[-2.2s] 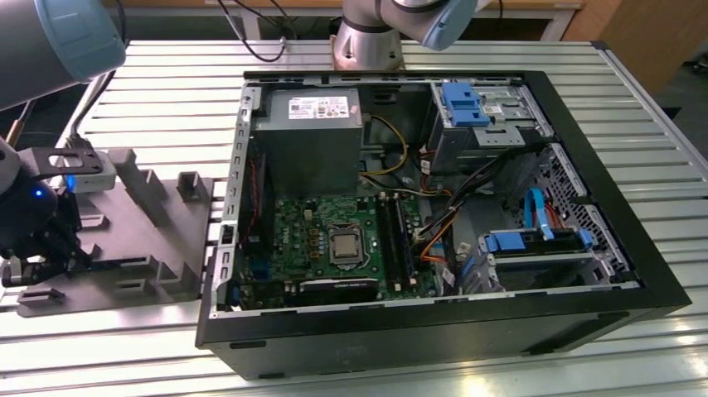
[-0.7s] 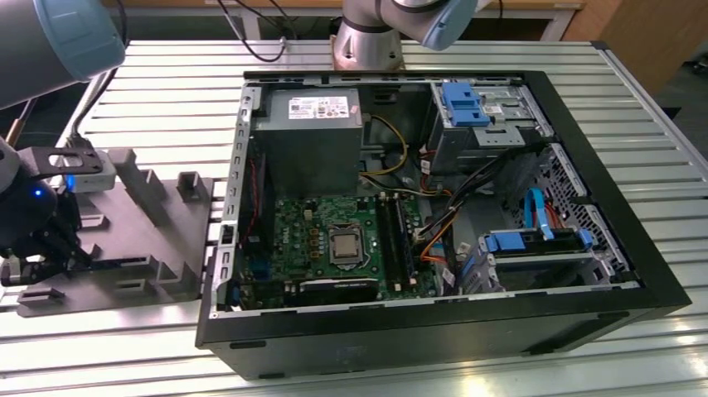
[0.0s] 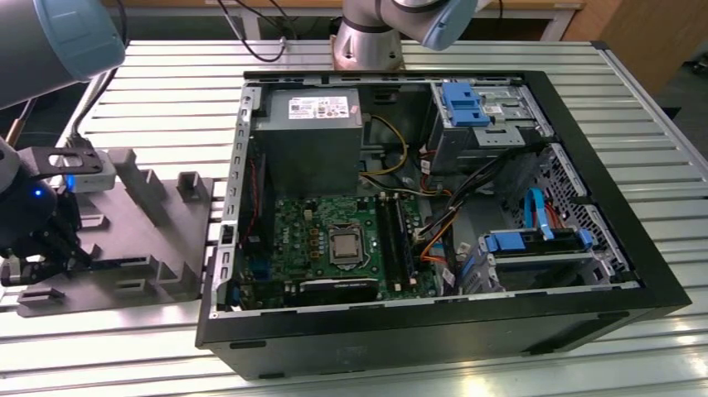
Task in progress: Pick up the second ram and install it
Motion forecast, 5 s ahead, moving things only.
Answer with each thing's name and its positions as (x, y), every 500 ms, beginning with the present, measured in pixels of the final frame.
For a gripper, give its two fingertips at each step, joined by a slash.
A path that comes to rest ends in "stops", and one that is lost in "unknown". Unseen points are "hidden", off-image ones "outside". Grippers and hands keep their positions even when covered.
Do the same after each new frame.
RAM stick: (95, 265) (94, 263) (92, 262) (91, 261) (91, 260) (90, 260) (88, 259) (88, 258) stops
robot gripper: (88, 266)/(90, 261) (87, 264)/(88, 260) (86, 263)/(87, 259) (85, 262)/(86, 258) (84, 261)/(85, 257) (83, 261)/(84, 256) (82, 259)/(83, 255) (80, 258)/(82, 254) (79, 257)/(80, 252) stops

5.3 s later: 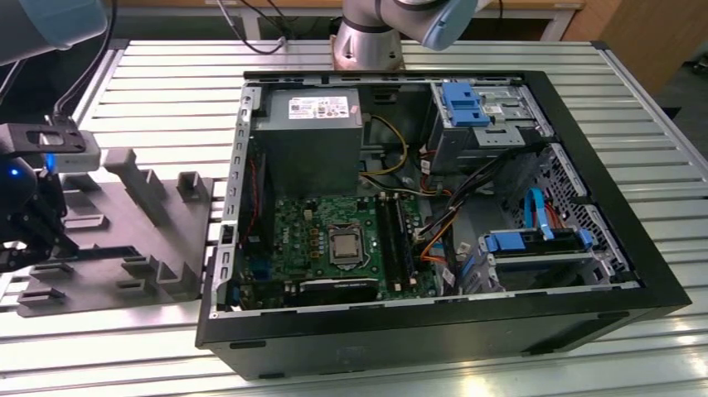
RAM stick: (83, 254) (81, 252) (80, 250) (78, 249) (76, 247) (74, 245) (72, 243) (70, 241) (68, 240) stops
robot gripper: (75, 254)/(77, 249) (74, 252)/(76, 248) (72, 250)/(74, 246) (69, 248)/(72, 243) (67, 246)/(69, 241) (65, 243)/(67, 239) (62, 241)/(64, 237) (59, 239)/(62, 235) (57, 237)/(59, 233) (54, 235)/(57, 231) (52, 233)/(54, 229)

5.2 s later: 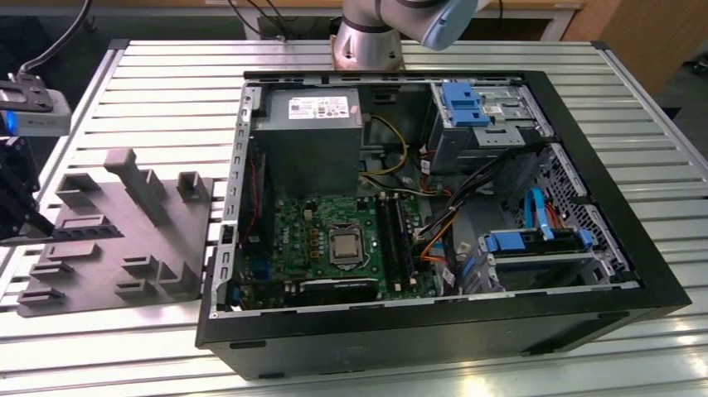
RAM stick: (63, 235) (61, 233) (59, 231) (57, 229) (55, 227) (53, 226) (51, 224) (49, 222) stops
robot gripper: (51, 233)/(53, 228) (49, 231)/(51, 226) (47, 229)/(49, 225) (44, 227)/(46, 222) (42, 225)/(44, 221) (40, 224)/(42, 219) (38, 221)/(40, 216) (35, 219)/(37, 214) stops

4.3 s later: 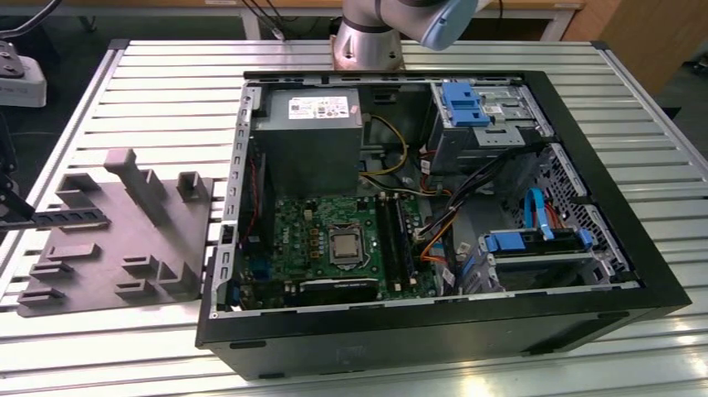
RAM stick: (45, 219) (45, 219) (45, 219) (45, 219) (42, 217) (40, 216) (40, 215) (38, 213) stops
robot gripper: (31, 216)/(33, 212) (31, 216)/(33, 212) (31, 216)/(33, 212) (31, 216)/(33, 212) (28, 214)/(30, 209) (26, 212)/(28, 208) (24, 211)/(26, 207) (23, 210)/(25, 206) stops

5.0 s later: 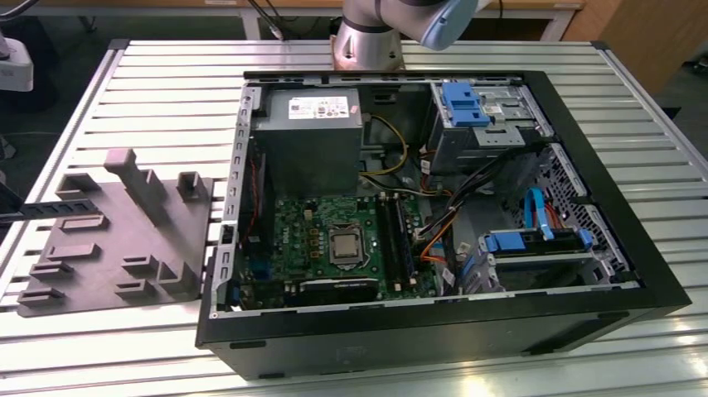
RAM stick: (34, 211) (34, 209) (33, 208) (32, 208) (31, 207) (30, 207) (29, 206) (27, 204) stops
robot gripper: (19, 206)/(21, 202) (18, 206)/(20, 201) (18, 205)/(20, 201) (17, 205)/(20, 200) (17, 204)/(19, 200) (15, 203)/(17, 199) (14, 202)/(16, 198) (12, 201)/(14, 196) (10, 200)/(12, 195) stops

